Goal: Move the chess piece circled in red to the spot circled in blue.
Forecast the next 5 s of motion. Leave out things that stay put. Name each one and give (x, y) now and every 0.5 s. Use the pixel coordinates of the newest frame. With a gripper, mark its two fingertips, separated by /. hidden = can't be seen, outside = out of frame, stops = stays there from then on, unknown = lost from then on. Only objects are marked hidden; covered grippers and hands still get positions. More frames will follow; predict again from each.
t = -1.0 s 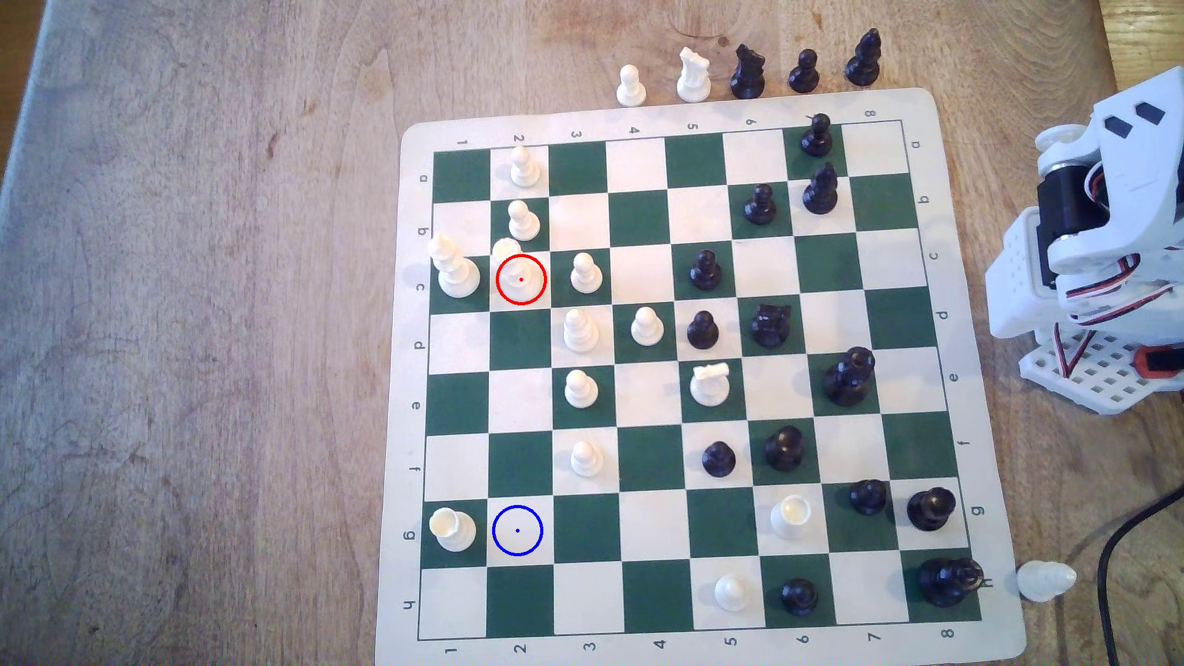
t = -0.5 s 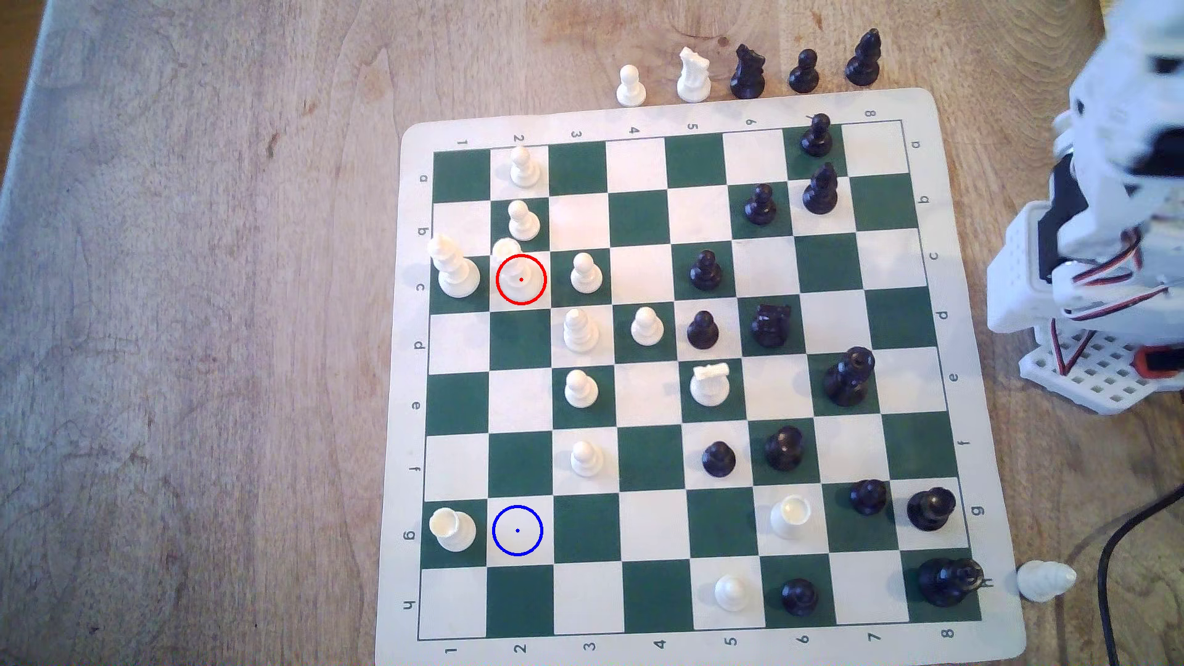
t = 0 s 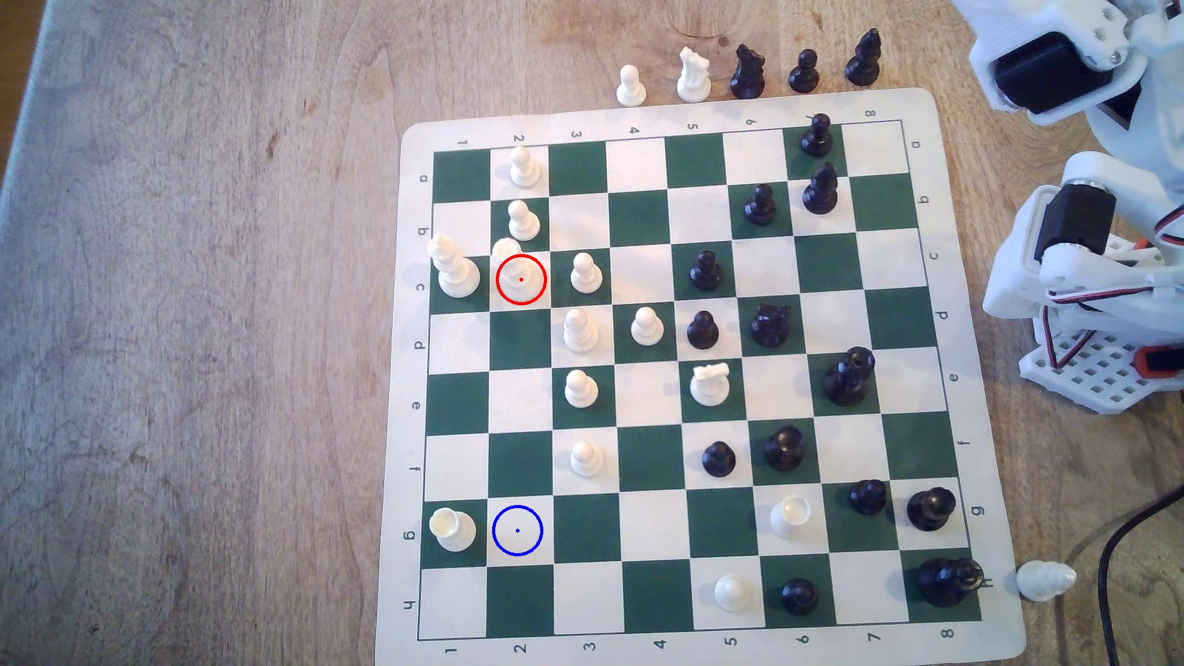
gripper: outside (655, 116)/(655, 116) (558, 170)/(558, 170) (528, 204)/(523, 224) (511, 241)/(506, 266) (498, 229)/(492, 259) (505, 240)/(498, 269) (501, 242)/(495, 271) (496, 257)/(490, 283) (502, 253)/(499, 269) (498, 239)/(495, 255)

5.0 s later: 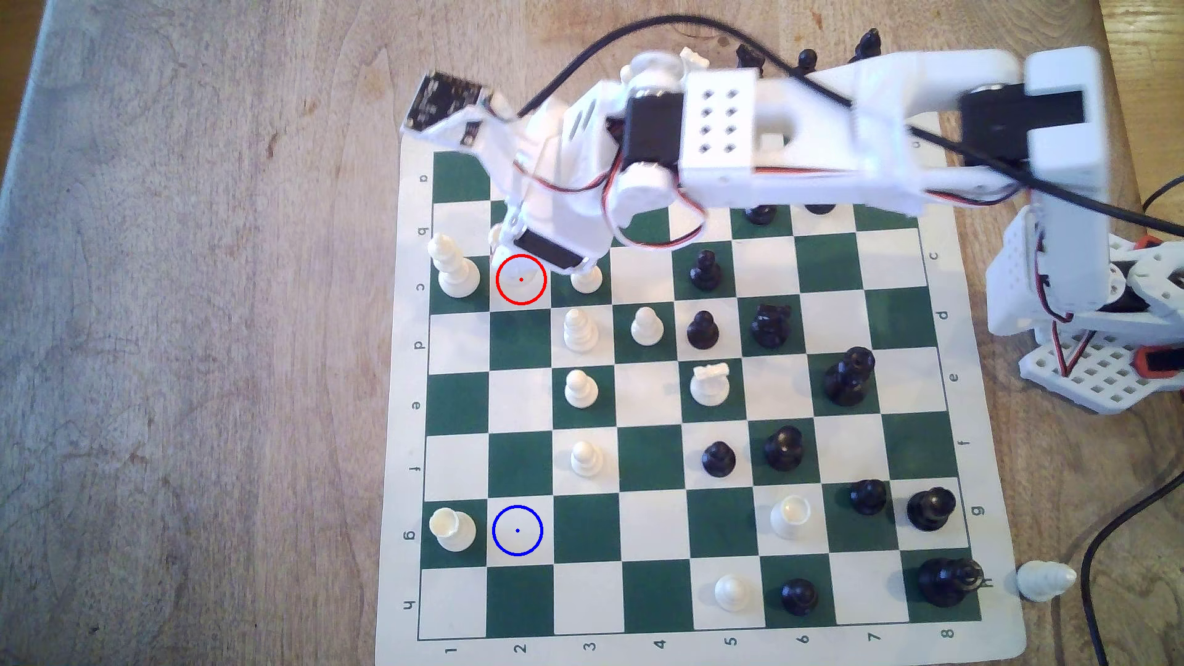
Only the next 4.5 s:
white chess queen: (512, 250) (497, 346) (483, 498) (496, 510) (508, 521) stops
gripper: (498, 239)/(495, 255) (496, 323)/(497, 342) (508, 515)/(513, 533) (522, 539)/(528, 556) (524, 525)/(529, 541) (533, 514)/(539, 530) (532, 523)/(537, 539) (534, 531)/(541, 550) (538, 530)/(550, 564) (563, 512)/(575, 548)

